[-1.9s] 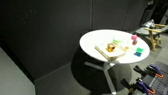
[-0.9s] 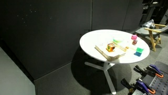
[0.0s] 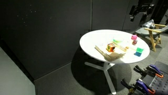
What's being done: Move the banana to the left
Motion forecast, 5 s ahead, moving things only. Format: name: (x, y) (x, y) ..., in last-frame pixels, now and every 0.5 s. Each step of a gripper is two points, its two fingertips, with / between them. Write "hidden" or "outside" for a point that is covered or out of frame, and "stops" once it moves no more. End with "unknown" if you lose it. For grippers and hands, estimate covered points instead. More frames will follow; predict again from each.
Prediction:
gripper: (143, 21)/(132, 22) (139, 27)/(129, 28) (135, 31)/(126, 33) (133, 33)/(125, 35) (133, 33)/(125, 36) (134, 34)/(126, 36) (136, 35)/(128, 37) (139, 37)/(131, 38) (144, 38)/(135, 40) (145, 40)/(136, 41) (144, 41)/(136, 42)

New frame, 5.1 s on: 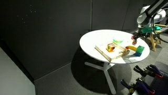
yellow banana: (132, 48) (132, 48) (132, 48) (132, 48) (132, 48) (132, 48) (132, 48) (132, 48) (133, 48) (133, 46) (134, 43)
gripper: (144, 41)/(136, 42) (144, 41)/(136, 42) (143, 42)/(135, 42) (143, 43)/(135, 44) (141, 44)/(134, 45) (140, 45)/(133, 47) (139, 46)/(132, 47) (139, 46)/(132, 48) (137, 48)/(134, 49) (138, 47)/(135, 48) (139, 44)/(136, 45)

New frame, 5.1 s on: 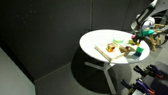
yellow banana: (134, 43) (135, 40) (134, 39) (133, 39) (133, 41) (134, 41) (134, 41) (133, 41) (132, 41) (131, 42) (130, 42)
gripper: (139, 44)/(136, 45) (139, 40)/(135, 41) (138, 38)/(135, 39) (135, 39)/(133, 40) (134, 40)/(133, 42) (134, 40)/(134, 42) (133, 41)/(134, 42) (133, 41)/(134, 43) (132, 41)/(132, 43) (129, 41)/(129, 42) (127, 41)/(129, 43)

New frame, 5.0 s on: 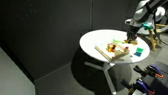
yellow banana: (130, 42) (130, 44) (131, 47) (131, 50) (132, 51) (132, 51) (132, 52) (131, 53) (130, 53) (129, 53) (129, 54)
gripper: (127, 41)/(129, 43) (127, 43)/(129, 45) (128, 45)/(130, 48) (129, 49)/(132, 51) (130, 50)/(133, 52) (130, 50)/(133, 52) (130, 51)/(133, 54) (129, 52)/(132, 54) (128, 52)/(131, 54) stops

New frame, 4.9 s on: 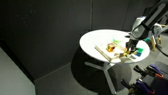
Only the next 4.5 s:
yellow banana: (129, 53) (127, 58) (127, 58) (127, 58) (128, 58) (127, 58) (127, 58) (126, 59) stops
gripper: (127, 52)/(130, 54) (126, 50)/(132, 55) (127, 50)/(132, 55) (130, 49)/(132, 54) (134, 47)/(133, 52) (136, 47)/(133, 52) (137, 47)/(134, 52) (138, 43)/(135, 47) (140, 39)/(136, 43) (142, 35)/(139, 40)

